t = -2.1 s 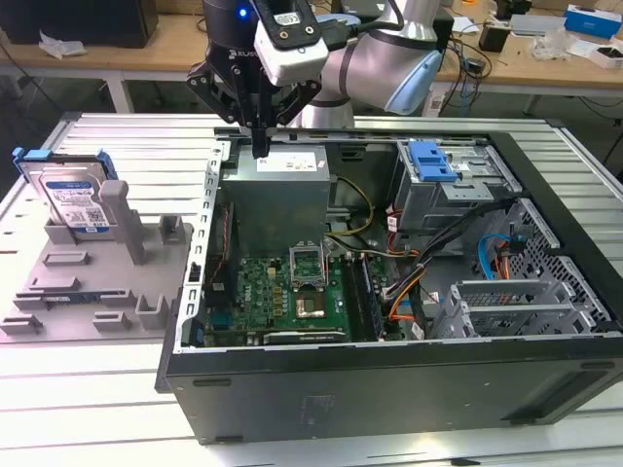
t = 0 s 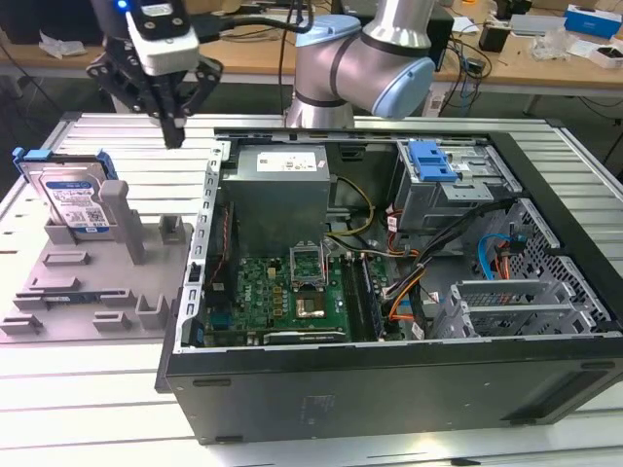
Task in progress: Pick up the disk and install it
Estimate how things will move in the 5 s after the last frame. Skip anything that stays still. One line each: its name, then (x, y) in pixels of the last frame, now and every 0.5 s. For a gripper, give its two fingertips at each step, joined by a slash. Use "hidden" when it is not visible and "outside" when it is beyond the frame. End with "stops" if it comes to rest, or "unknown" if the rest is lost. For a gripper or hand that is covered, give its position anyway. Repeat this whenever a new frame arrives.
gripper: (171, 142)/(171, 142) (147, 141)/(146, 140) (127, 139)/(126, 139) (103, 136)/(103, 135) (87, 132)/(86, 132) (72, 126)/(71, 126) (69, 125)/(69, 125) stops

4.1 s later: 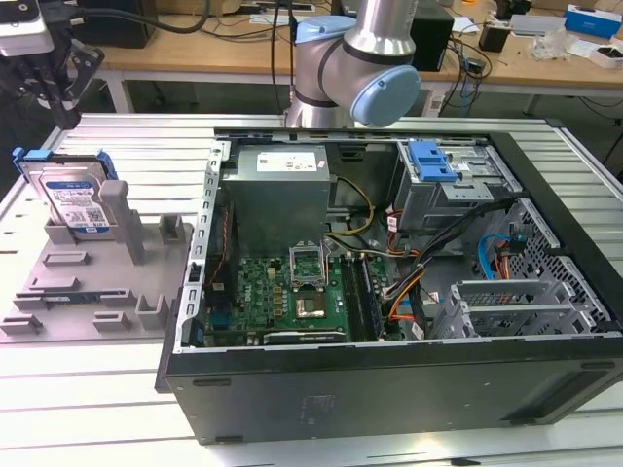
gripper: (67, 125)/(66, 125) (68, 123)/(67, 123) (67, 124)/(66, 124) (66, 125)/(66, 125) (66, 127)/(65, 127) (71, 127)/(60, 129) (79, 125)/(51, 132) (82, 124)/(48, 134) (81, 124)/(49, 136) stops

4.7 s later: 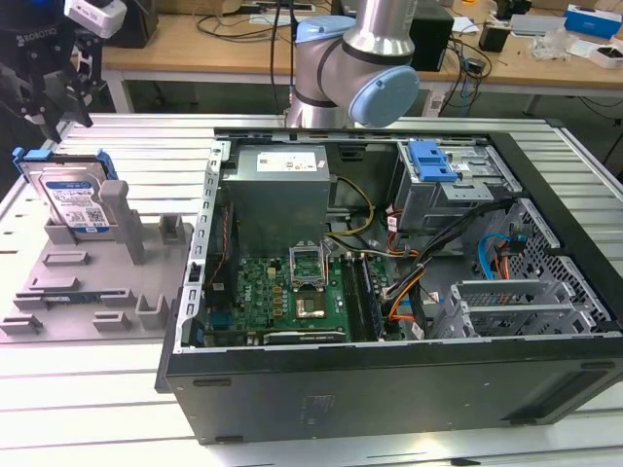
gripper: (81, 125)/(52, 138) (81, 124)/(54, 139) (81, 124)/(56, 139) (80, 124)/(58, 140) (80, 124)/(59, 140) (80, 124)/(59, 140) (78, 124)/(62, 141) (82, 124)/(67, 141) (81, 125)/(68, 141) (73, 125)/(59, 141) (51, 125)/(36, 142)

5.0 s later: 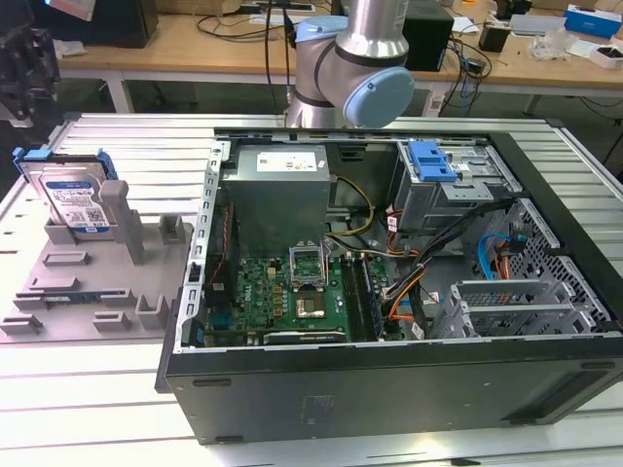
gripper: (51, 125)/(36, 142) (46, 126)/(32, 143) (39, 128)/(26, 145) (34, 131)/(21, 148) (35, 132)/(22, 149) (36, 133)/(22, 150) (39, 137)/(25, 154) (40, 141)/(26, 158) (42, 145)/(29, 162) (43, 148)/(31, 166) (45, 152)/(33, 170)

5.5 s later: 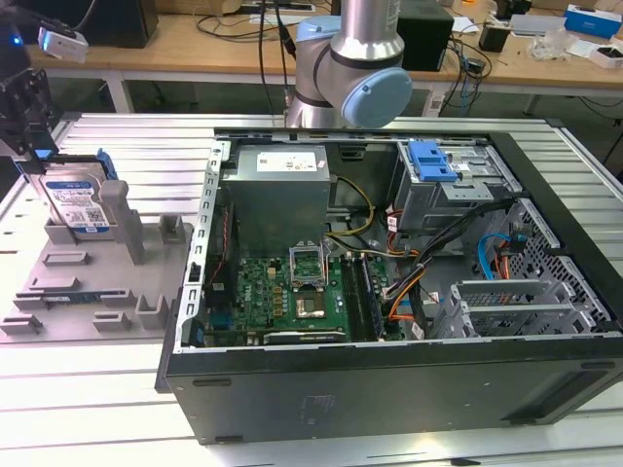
gripper: (47, 155)/(34, 172) (48, 157)/(35, 174) (49, 159)/(36, 176) (50, 160)/(37, 178) (50, 161)/(38, 179) (50, 162)/(38, 179) (50, 163)/(38, 180) stops

